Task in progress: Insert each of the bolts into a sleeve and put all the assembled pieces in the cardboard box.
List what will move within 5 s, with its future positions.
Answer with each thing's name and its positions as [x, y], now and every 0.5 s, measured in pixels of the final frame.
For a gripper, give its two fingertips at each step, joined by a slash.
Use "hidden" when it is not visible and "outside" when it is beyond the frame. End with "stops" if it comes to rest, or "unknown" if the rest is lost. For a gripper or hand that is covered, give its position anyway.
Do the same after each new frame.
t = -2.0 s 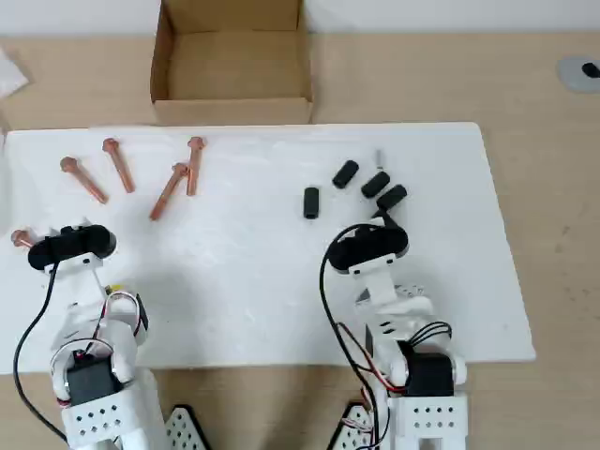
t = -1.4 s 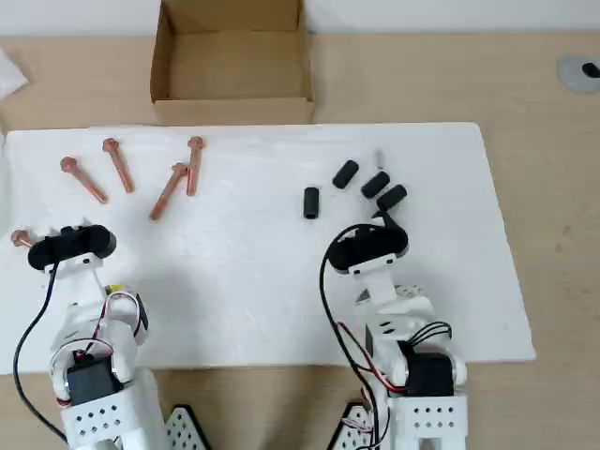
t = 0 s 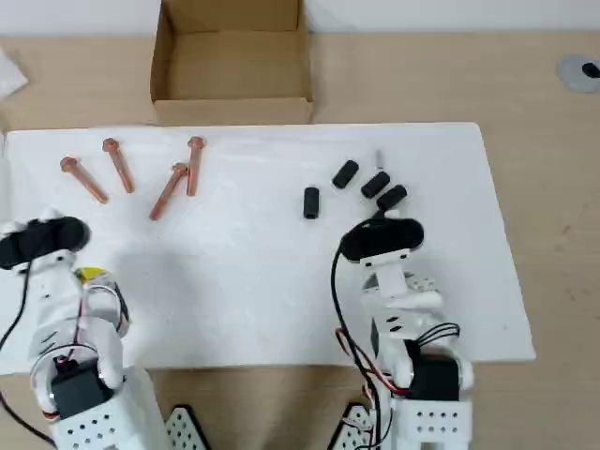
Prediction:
copper bolt: hidden [43, 249] [43, 249] [43, 249] [43, 249] [43, 249] [45, 248] [48, 243] [53, 236] [65, 226] [68, 225]
left gripper: [68, 273]/[79, 268] [22, 259]/[37, 244] [8, 250]/[23, 232] [12, 247]/[26, 231] [15, 246]/[29, 230] [15, 247]/[27, 233] [22, 244]/[32, 235] [26, 234]/[37, 225] [34, 222]/[44, 214] [50, 213]/[63, 206] [52, 216]/[69, 208]
right gripper: [374, 278]/[386, 276] [367, 218]/[382, 213] [338, 206]/[358, 195] [317, 215]/[337, 200] [317, 215]/[337, 200] [317, 215]/[337, 200] [316, 213]/[337, 199] [311, 206]/[334, 195] [305, 200]/[330, 191] [297, 199]/[324, 193] [295, 201]/[320, 195]

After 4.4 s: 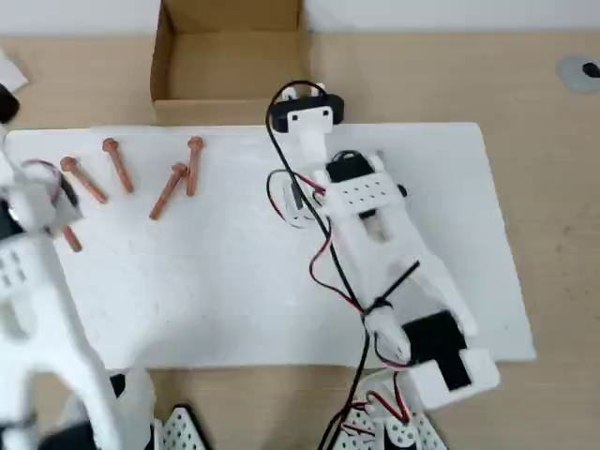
copper bolt: [65, 226] [68, 225] [68, 225] [68, 226] [68, 226] [111, 197] [157, 174] [206, 177] [220, 174] [223, 172] [232, 182]
black sleeve: hidden [310, 203] [308, 207] [307, 210] [305, 213] hidden hidden [301, 219] [277, 226] [252, 237] [257, 230]
left gripper: [49, 212]/[61, 205] [52, 216]/[69, 208] [52, 216]/[69, 208] [52, 216]/[69, 209] [52, 217]/[69, 209] [88, 187]/[111, 178] [128, 164]/[155, 154] [178, 164]/[206, 156] [195, 158]/[223, 152] [197, 157]/[225, 149] [208, 165]/[235, 161]
right gripper: [297, 199]/[324, 192] [295, 201]/[321, 194] [295, 204]/[318, 197] [295, 207]/[315, 200] [294, 210]/[312, 202] [299, 203]/[315, 194] [301, 203]/[317, 192] [295, 227]/[311, 212] [269, 235]/[287, 217] [243, 245]/[262, 228] [246, 238]/[266, 220]

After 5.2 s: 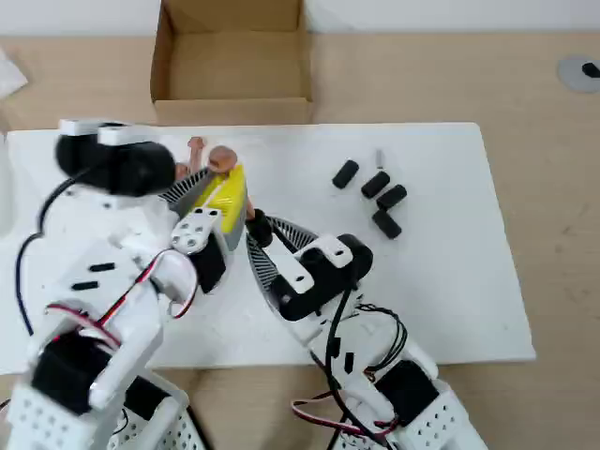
copper bolt: [236, 186] [247, 193] [264, 193] [281, 193] [294, 193] hidden hidden hidden hidden [282, 86] [282, 86]
black sleeve: [259, 228] [260, 230] [272, 216] [284, 203] [294, 192] hidden hidden hidden hidden hidden [282, 88]
left gripper: [212, 169]/[239, 166] [222, 174]/[249, 172] [192, 166]/[216, 164] [163, 157]/[182, 155] [134, 151]/[151, 150] [109, 156]/[128, 153] [110, 163]/[132, 160] [111, 164]/[132, 161] [66, 163]/[88, 153] [60, 172]/[79, 161] [66, 176]/[80, 165]
right gripper: [247, 235]/[268, 217] [248, 239]/[268, 218] [260, 222]/[281, 204] [271, 204]/[294, 190] [278, 170]/[301, 160] [268, 70]/[286, 64] [263, 72]/[280, 66] [264, 82]/[282, 76] [269, 82]/[288, 76] [275, 89]/[296, 82] [275, 90]/[299, 82]

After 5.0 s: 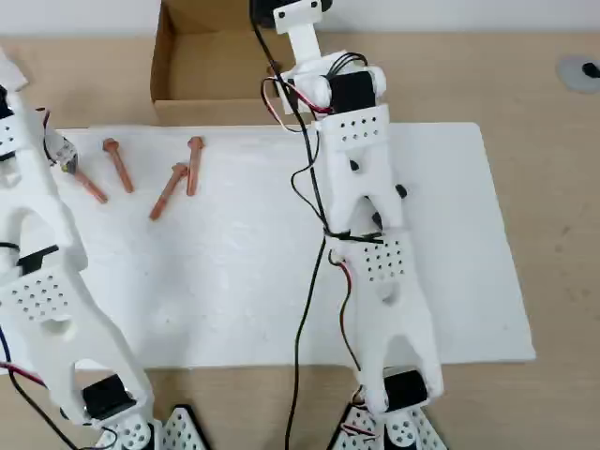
copper bolt: [85, 181] [87, 180] [88, 179] [90, 178] [68, 149] [86, 143] [107, 182] [112, 196] stops
left gripper: [66, 176]/[80, 165] [69, 175]/[82, 165] [73, 174]/[85, 164] [76, 172]/[88, 164] [53, 140]/[66, 132] [74, 130]/[87, 124] [94, 165]/[109, 159] [99, 179]/[114, 172] stops
right gripper: [275, 90]/[299, 82] [275, 90]/[300, 82] [275, 91]/[301, 82] [275, 91]/[302, 82] [285, 90]/[311, 83] [321, 101]/[346, 103] [324, 130]/[350, 134] [331, 151]/[357, 157] [334, 160]/[360, 167] [332, 162]/[356, 169] [331, 163]/[350, 172]

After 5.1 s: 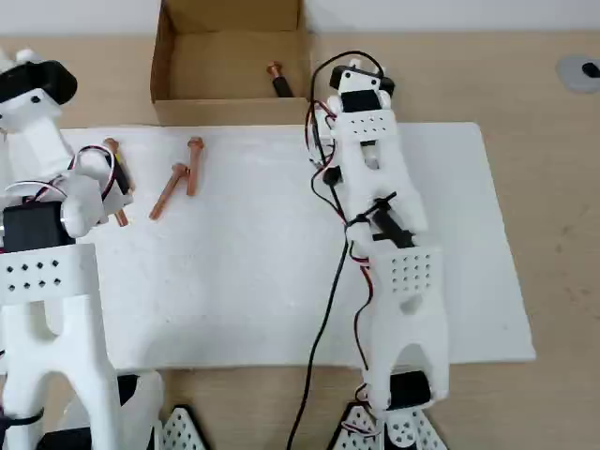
copper bolt: [112, 198] [110, 195] [115, 199] [145, 195] [174, 192] [204, 193] [224, 197] [225, 195] [226, 196] [227, 197] [230, 201]
black sleeve: [337, 172] [315, 161] hidden hidden hidden [245, 228] [241, 235] stops
left gripper: [98, 180]/[113, 173] [97, 177]/[112, 171] [99, 187]/[121, 177] [127, 180]/[149, 172] [155, 174]/[177, 168] [184, 173]/[207, 168] [202, 177]/[226, 171] [203, 175]/[227, 169] [204, 175]/[228, 171] [206, 176]/[230, 173] [208, 180]/[235, 177]
right gripper: [331, 163]/[349, 172] [308, 157]/[326, 159] [302, 105]/[322, 102] [277, 153]/[297, 145] [251, 201]/[272, 188] [234, 235]/[254, 218] [230, 245]/[250, 225] stops

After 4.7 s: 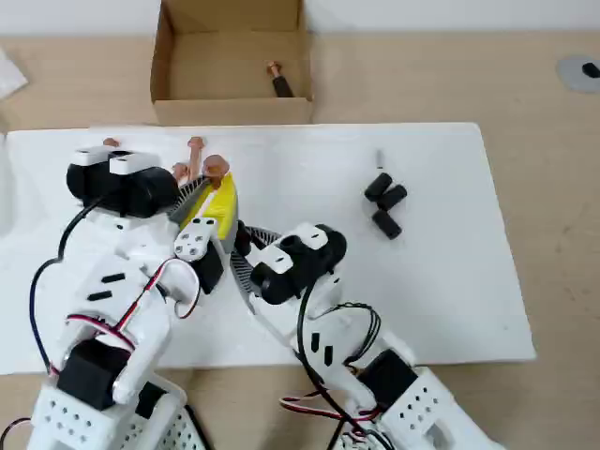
copper bolt: [228, 198] [232, 204] hidden [247, 241] [288, 161] hidden hidden hidden hidden hidden hidden
copper bolt: [119, 165] [119, 165] [119, 165] [119, 165] hidden [119, 165] [119, 165] [119, 165] [119, 165] [133, 160] [156, 157]
black sleeve: [241, 237] [242, 238] [242, 239] [244, 238] [287, 161] hidden hidden hidden hidden hidden hidden
left gripper: [206, 177]/[231, 173] [209, 182]/[238, 179] [209, 188]/[243, 189] [178, 174]/[218, 173] [118, 147]/[141, 145] [113, 151]/[135, 148] [106, 163]/[128, 157] [103, 159]/[124, 154] [100, 152]/[119, 146] [110, 150]/[124, 145] [100, 129]/[115, 124]
right gripper: [231, 248]/[250, 227] [233, 250]/[251, 227] [233, 250]/[251, 227] [232, 246]/[253, 226] [272, 161]/[297, 151] [267, 82]/[287, 76] [258, 80]/[277, 74] [257, 85]/[277, 79] [257, 85]/[283, 77] stops

